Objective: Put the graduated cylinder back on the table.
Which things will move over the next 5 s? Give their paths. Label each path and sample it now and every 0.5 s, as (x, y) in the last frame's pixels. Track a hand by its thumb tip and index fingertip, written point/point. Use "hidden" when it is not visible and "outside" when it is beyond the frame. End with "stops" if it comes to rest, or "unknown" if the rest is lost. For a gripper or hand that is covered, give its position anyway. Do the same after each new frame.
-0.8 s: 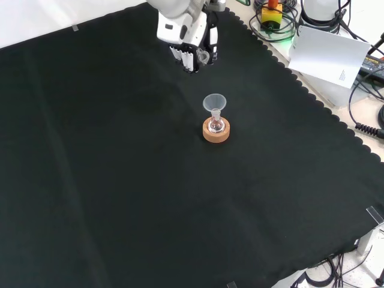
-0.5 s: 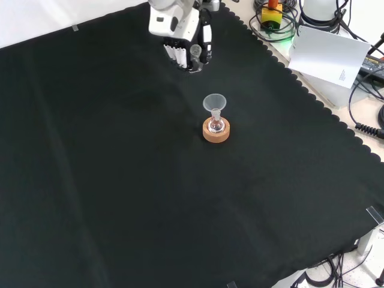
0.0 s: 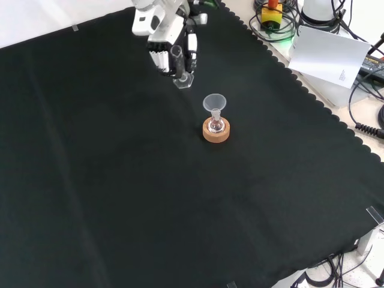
clear graduated cylinder: (180, 67) (166, 84) (158, 100) (155, 102) (151, 105) (148, 106) (149, 113) (149, 113) (144, 113) stops
five-fingered robot hand: (189, 68)/(173, 73) (176, 88)/(158, 91) (167, 104)/(150, 106) (164, 107)/(147, 109) (160, 109)/(144, 111) (157, 111)/(142, 112) (158, 119)/(143, 119) (158, 118)/(140, 121) (153, 112)/(133, 118) (153, 111)/(125, 117) (152, 102)/(116, 106)

